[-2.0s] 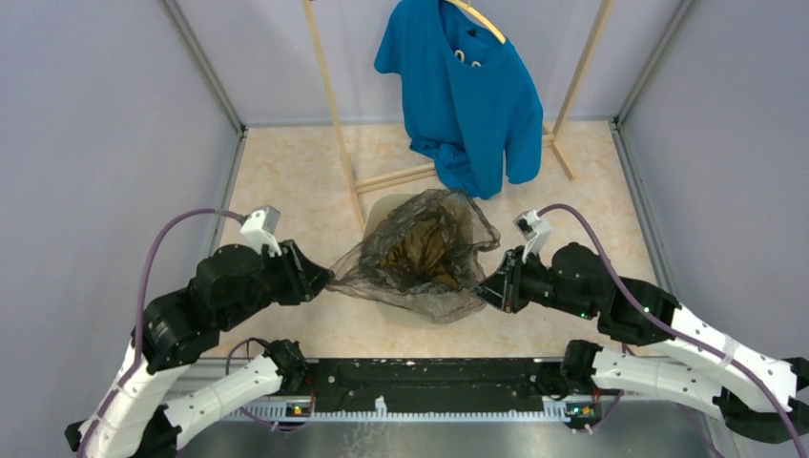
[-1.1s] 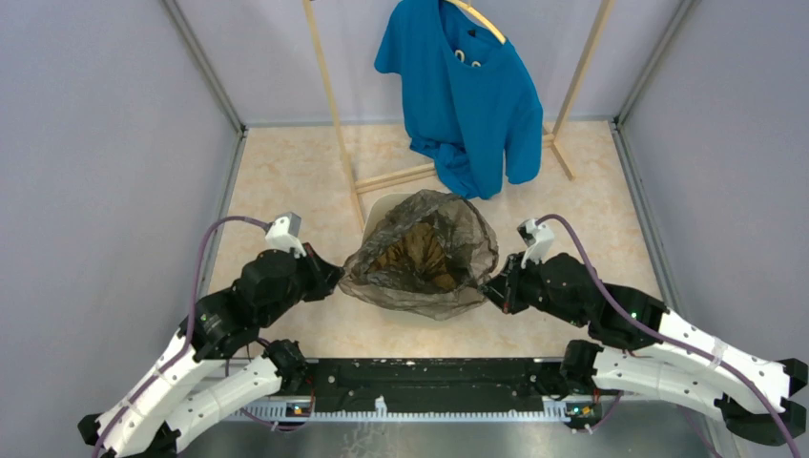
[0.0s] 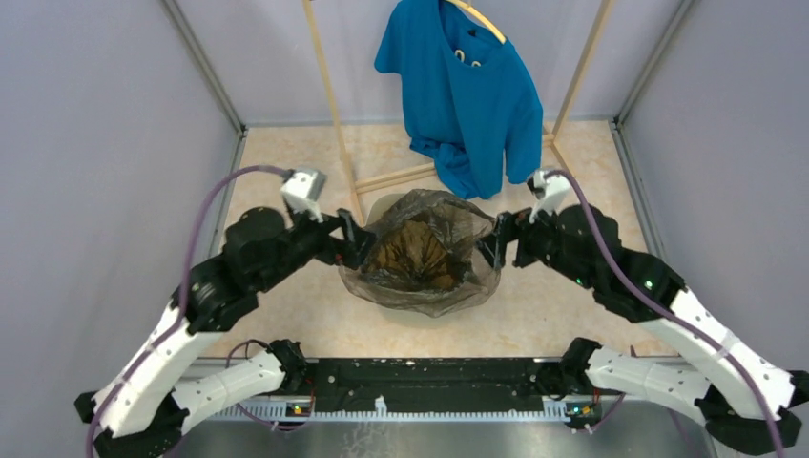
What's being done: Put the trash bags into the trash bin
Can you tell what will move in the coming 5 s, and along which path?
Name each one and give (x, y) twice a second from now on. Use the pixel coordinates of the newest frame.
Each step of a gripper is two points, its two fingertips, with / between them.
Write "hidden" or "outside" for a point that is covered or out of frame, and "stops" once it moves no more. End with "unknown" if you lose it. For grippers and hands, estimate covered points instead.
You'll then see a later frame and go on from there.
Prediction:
robot's left gripper: (344, 220)/(381, 233) (368, 207)/(403, 221) (369, 197)/(375, 199) (365, 183)/(365, 183) (363, 203)/(363, 203) (362, 237)/(368, 236) (312, 240)/(343, 236) (342, 280)/(367, 276) (368, 288)/(370, 288) (358, 290)/(364, 286) (323, 276)/(345, 262)
robot's right gripper: (476, 239)/(507, 228) (476, 225)/(492, 220) (481, 214)/(481, 214) (475, 199)/(475, 199) (469, 206)/(469, 206) (474, 230)/(478, 230) (491, 241)/(515, 239) (470, 269)/(486, 270) (470, 277)/(470, 277) (485, 261)/(499, 264) (429, 212)/(453, 199)

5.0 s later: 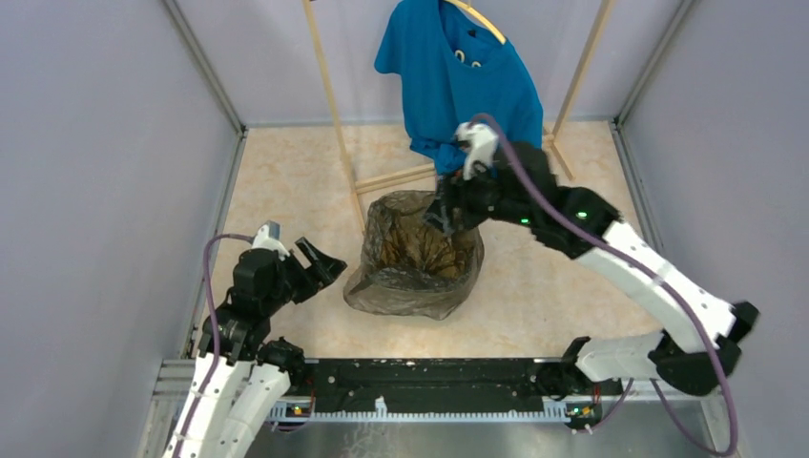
translucent dark trash bag: (417, 256) (417, 256) (415, 253) (415, 250) (416, 247) (412, 245) (414, 245) (419, 245) (448, 241) (539, 229) (599, 206)
tan trash bin: (418, 256) (418, 256) (416, 253) (415, 250) (416, 247) (412, 245) (414, 245) (419, 245) (448, 241) (539, 229) (599, 207)
robot's left gripper: (322, 276)/(345, 262) (326, 271)/(346, 260) (351, 280)/(360, 274) (357, 285)/(366, 280) (358, 284)/(366, 279) (358, 284)/(366, 279) (333, 289)/(354, 275) (331, 272)/(358, 260) (377, 267)/(402, 261) (473, 254)/(498, 250) (519, 276)/(545, 277)
robot's right gripper: (422, 216)/(445, 203) (404, 260)/(415, 251) (402, 280)/(406, 277) (395, 288)/(401, 284) (395, 293)/(406, 286) (388, 270)/(408, 259) (391, 248)/(418, 230) (423, 238)/(451, 214) (465, 252)/(491, 224) (484, 254)/(509, 225) (504, 256)/(528, 229)

